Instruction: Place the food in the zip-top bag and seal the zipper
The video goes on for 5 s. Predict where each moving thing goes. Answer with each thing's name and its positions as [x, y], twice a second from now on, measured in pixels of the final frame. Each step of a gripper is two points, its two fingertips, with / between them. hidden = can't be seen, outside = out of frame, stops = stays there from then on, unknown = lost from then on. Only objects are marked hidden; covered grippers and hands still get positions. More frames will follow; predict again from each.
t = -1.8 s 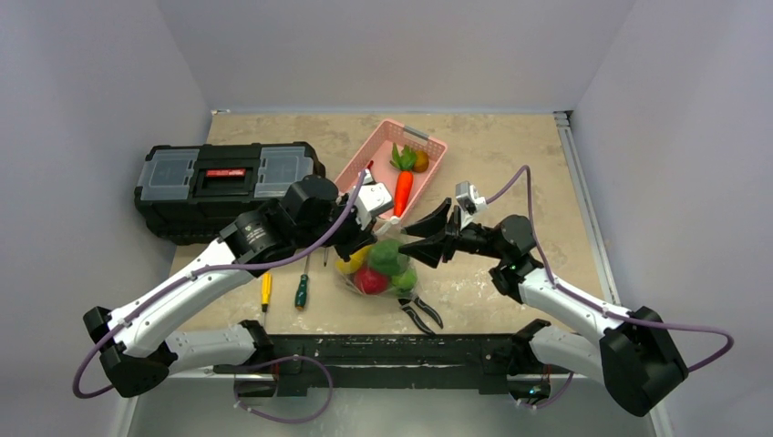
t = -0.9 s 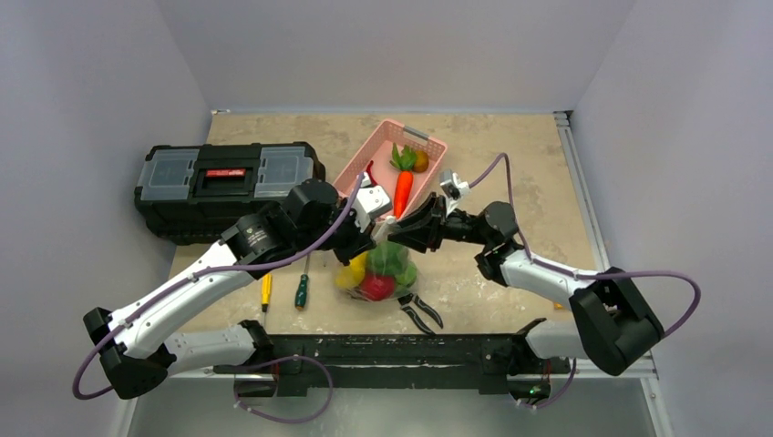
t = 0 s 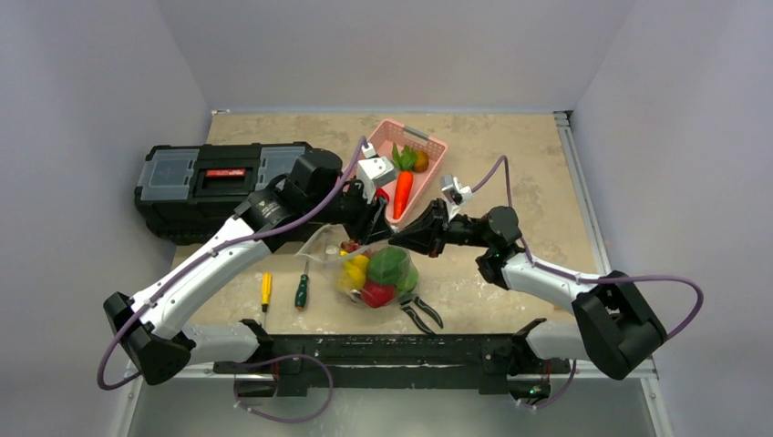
robot's left gripper: [388, 223]/[394, 234] [397, 229]/[400, 235] [396, 232]/[398, 234] [396, 232]/[397, 234] [391, 227]/[396, 237] [390, 230]/[394, 237] [390, 228]/[390, 230] [382, 228]/[384, 229] [383, 231]/[384, 232] [385, 233]/[386, 234] [373, 236]/[381, 247]
robot's right gripper: [389, 239]/[389, 238] [389, 241]/[389, 239] [389, 241]/[389, 239] [386, 248]/[386, 242] [385, 246]/[385, 245] [385, 246]/[385, 244] [386, 239]/[386, 237] [390, 235]/[391, 233] [386, 253]/[388, 232] [373, 250]/[373, 248] [375, 249]/[375, 247]

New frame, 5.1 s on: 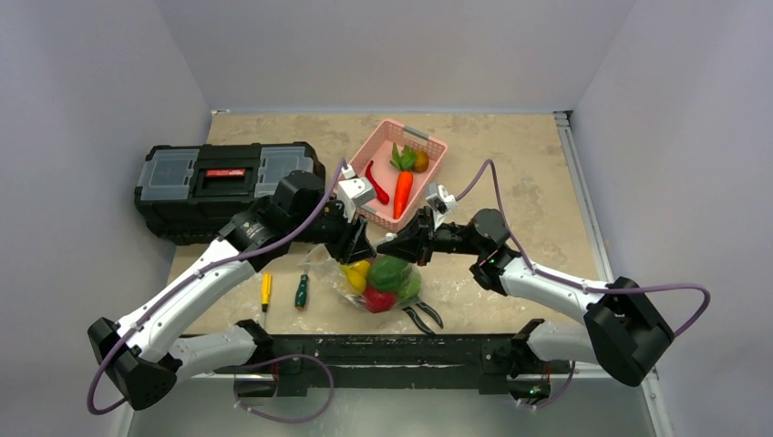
clear zip-top bag of toy food: [368, 275] [366, 275] [351, 273] [344, 268] [341, 266] [345, 277] stops
robot's left gripper: [368, 242]/[375, 252] [366, 248]/[367, 249] [357, 240]/[357, 241] [346, 231]/[347, 232] [347, 238]/[347, 239] [351, 248]/[352, 249] stops
robot's right gripper: [377, 248]/[377, 247] [376, 246]/[380, 231] [383, 185]/[403, 175] [386, 190]/[406, 200] [379, 205]/[403, 197] [366, 219]/[366, 196] [372, 237]/[369, 221] [373, 234]/[371, 227] [371, 234]/[370, 230] [359, 238]/[358, 234] [369, 249]/[364, 226]

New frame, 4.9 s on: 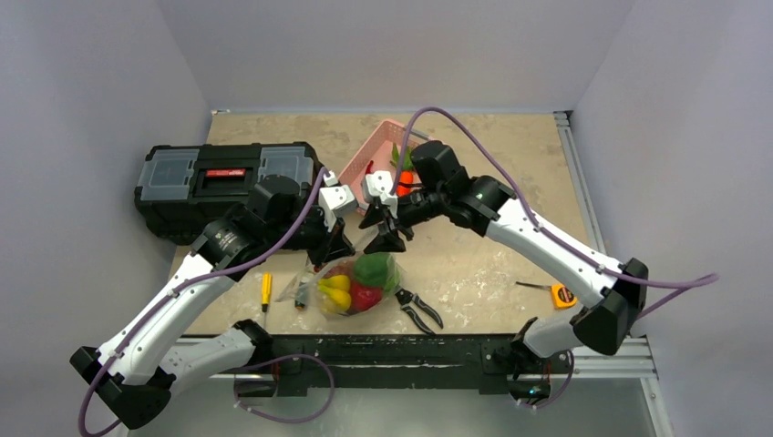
robot's right gripper: [365, 250]/[360, 228] [376, 245]/[374, 221] [373, 240]/[373, 234] [373, 240]/[373, 237] [376, 245]/[374, 227] [372, 232]/[371, 217] [371, 232]/[370, 225] [370, 233]/[369, 230] [362, 238]/[361, 234] [360, 245]/[359, 240] [363, 256]/[362, 248]

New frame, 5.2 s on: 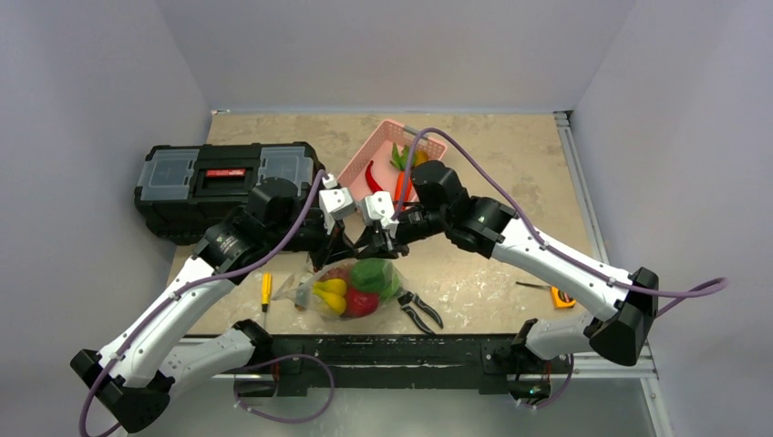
robot's left gripper: [358, 251]/[359, 252] [359, 250]/[359, 251] [359, 250]/[360, 251] [360, 251]/[360, 252] [360, 241]/[366, 255] [370, 231]/[372, 237] [367, 237]/[369, 245] [365, 239]/[365, 240] stops
robot's right gripper: [356, 257]/[354, 248] [389, 250]/[390, 222] [378, 248]/[377, 238] [373, 239]/[373, 237] [372, 236]/[372, 234] [368, 239]/[368, 238] [367, 240]/[368, 238] [368, 240]/[368, 239] [375, 229]/[375, 227] [369, 267]/[366, 248] [355, 254]/[355, 252]

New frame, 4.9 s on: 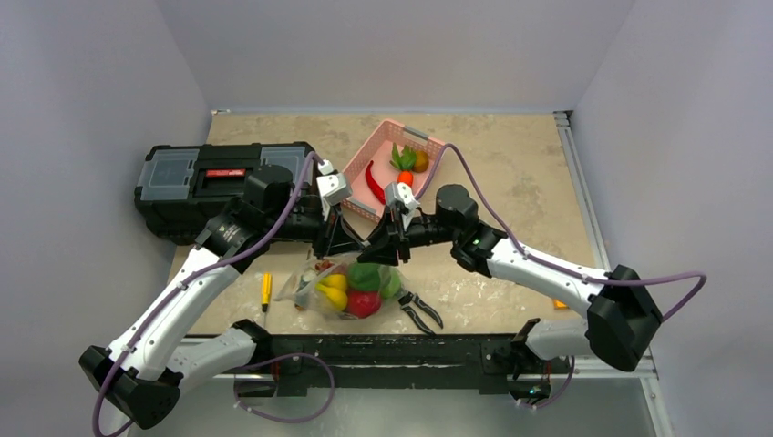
robot's right gripper: [357, 258]/[356, 250] [365, 240]/[365, 239] [367, 240]/[369, 233] [360, 253]/[360, 251] [362, 248]/[362, 246] [360, 245]/[364, 226] [352, 231]/[356, 215] [357, 236]/[361, 222] [357, 238]/[362, 224] [357, 238]/[362, 224] [354, 246]/[358, 234]

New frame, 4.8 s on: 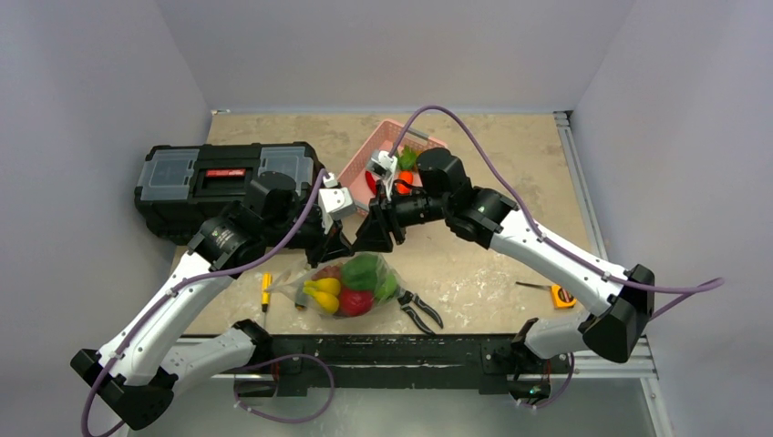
robot's right gripper: [353, 246]/[357, 234] [356, 244]/[358, 237] [355, 245]/[356, 242] [347, 246]/[348, 244] [352, 250]/[358, 233] [367, 246]/[369, 236] [362, 240]/[363, 236] [358, 247]/[359, 245] [359, 242]/[360, 241] [378, 225]/[379, 223] [374, 230]/[382, 215]

